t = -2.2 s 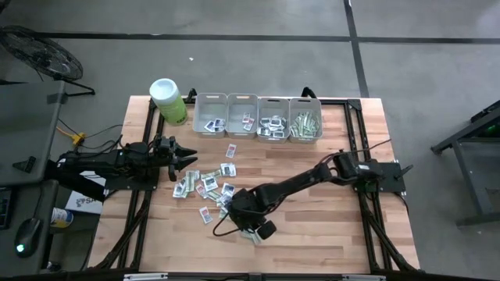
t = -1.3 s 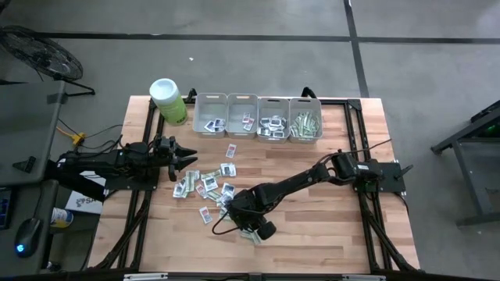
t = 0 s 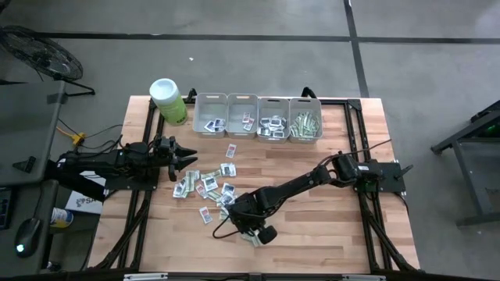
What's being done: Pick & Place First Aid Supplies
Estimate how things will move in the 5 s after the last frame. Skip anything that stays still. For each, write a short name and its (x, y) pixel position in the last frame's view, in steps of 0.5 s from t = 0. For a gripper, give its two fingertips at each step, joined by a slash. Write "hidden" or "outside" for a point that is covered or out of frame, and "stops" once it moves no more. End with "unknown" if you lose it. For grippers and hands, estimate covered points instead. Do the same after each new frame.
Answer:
robot's right gripper: (251, 227)/(251, 227) (252, 220)/(252, 220) (275, 200)/(275, 200) (297, 167)/(297, 167) (320, 132)/(320, 132) (315, 164)/(315, 164) (310, 170)/(311, 163) (311, 169)/(312, 162) (313, 166)/(313, 165) (310, 165)/(311, 165) (303, 158)/(303, 158)

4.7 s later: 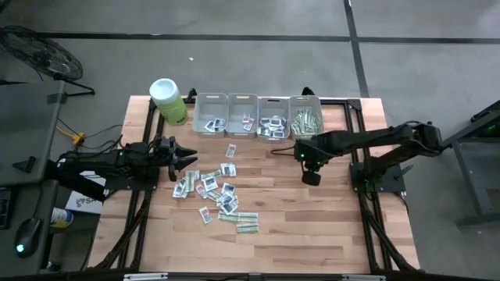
robot's right gripper: (308, 165)/(308, 165) (301, 152)/(301, 152) (307, 133)/(307, 133) (310, 124)/(310, 124) (311, 123)/(311, 122) (311, 124)/(311, 118) (288, 137)/(288, 130) (279, 179)/(275, 172) (267, 206)/(261, 201) (250, 217)/(248, 210) (265, 222)/(260, 217)

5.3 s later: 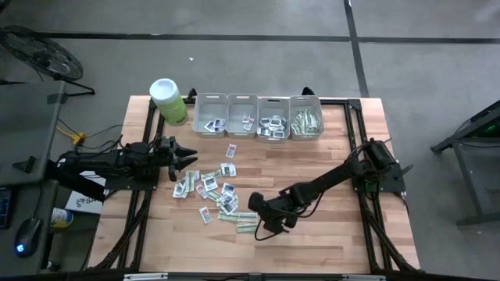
green wrapped bandage: (229, 216) (229, 216) (229, 216) (231, 215) (236, 213) (241, 211) (246, 209) (251, 208) (255, 207) stops
green wrapped bandage: (248, 217) (248, 217) (248, 217) (248, 217) hidden hidden hidden hidden (299, 174) (302, 152) (304, 130)
robot's right gripper: (265, 218)/(258, 215) (262, 223)/(256, 220) (261, 218)/(254, 217) (261, 218)/(255, 216) (263, 219)/(260, 218) (266, 216)/(266, 216) (281, 221)/(281, 221) (293, 213)/(293, 213) (300, 180)/(300, 180) (306, 144)/(306, 144) (311, 126)/(311, 126)

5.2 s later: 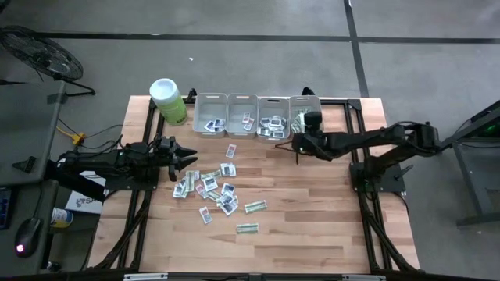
robot's right gripper: (307, 124)/(307, 124) (309, 123)/(308, 121) (308, 125)/(308, 118) (311, 127)/(314, 120) (310, 134)/(314, 126) (304, 147)/(307, 140) (298, 170)/(297, 164) (284, 205)/(279, 200) (270, 206)/(264, 203) (270, 204)/(264, 204) (264, 206)/(259, 206)

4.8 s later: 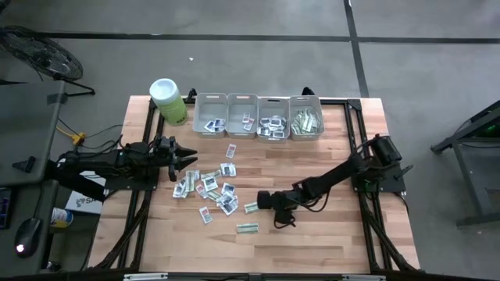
green wrapped bandage: (255, 207) (254, 207) (254, 205) (252, 201) (248, 188) (262, 162) (284, 134) (302, 117) hidden hidden hidden
robot's right gripper: (265, 205)/(260, 205) (265, 206)/(260, 206) (263, 205)/(263, 205) (260, 202)/(260, 202) (257, 194)/(257, 194) (264, 172)/(264, 172) (288, 142)/(288, 142) (305, 121)/(305, 121) (310, 116)/(310, 116) (308, 116)/(308, 115) (307, 121)/(307, 114)

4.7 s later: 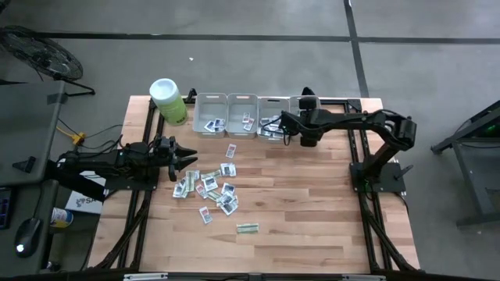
robot's right gripper: (308, 119)/(307, 115) (305, 123)/(306, 116) (299, 151)/(301, 143) (294, 183)/(292, 176) (277, 203)/(273, 196) (266, 217)/(260, 214) (260, 230)/(253, 228) (258, 233)/(250, 232) (260, 226)/(252, 226) (262, 226)/(258, 226) (260, 224)/(260, 224)

